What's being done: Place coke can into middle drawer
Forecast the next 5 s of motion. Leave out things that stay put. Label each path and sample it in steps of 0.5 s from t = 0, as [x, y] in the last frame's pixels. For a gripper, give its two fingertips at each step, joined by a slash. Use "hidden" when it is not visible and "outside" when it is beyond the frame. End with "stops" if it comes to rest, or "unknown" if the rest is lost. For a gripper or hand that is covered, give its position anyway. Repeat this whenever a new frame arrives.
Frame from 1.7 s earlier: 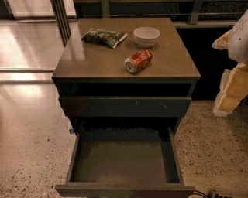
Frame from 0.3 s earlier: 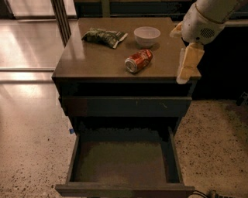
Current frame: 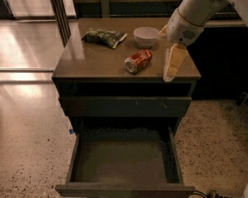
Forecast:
robot gripper: [167, 80]/[158, 36] [165, 77]/[157, 33] [159, 76]/[149, 34] [150, 75]/[137, 37] [142, 74]/[126, 40] [142, 76]/[128, 44] [142, 77]/[130, 49] [143, 77]/[132, 53] [143, 76]/[134, 56] [143, 75]/[135, 57] [142, 74]/[134, 56]

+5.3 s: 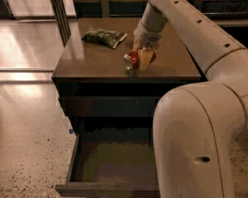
red coke can: [140, 59] [146, 60] [147, 62] [152, 68] [156, 71] [150, 81] [145, 102] [145, 107] [148, 123] [151, 140] [152, 147]
robot gripper: [143, 70]/[135, 53] [148, 72]/[140, 53] [150, 74]/[141, 55] [153, 82]/[145, 59] [157, 87]/[149, 62] [151, 95]/[144, 73] [146, 115]/[141, 96] [147, 120]/[141, 102] [148, 136]/[144, 118] [150, 152]/[146, 135] [150, 160]/[146, 142]

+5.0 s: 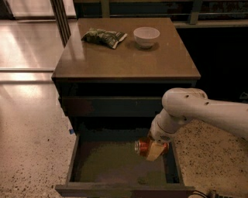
red coke can: [152, 147] [141, 158] [135, 162] [131, 164] [127, 166] [124, 167] [124, 167] [124, 166] stops
robot gripper: [150, 160]/[146, 142] [139, 170]/[137, 153] [133, 173]/[130, 157] [129, 175]/[127, 159] [125, 176]/[124, 161] [122, 177]/[122, 163] [122, 176]/[122, 162] [122, 176]/[122, 161] [122, 178]/[121, 158] [122, 180]/[121, 156] [124, 178]/[124, 153]

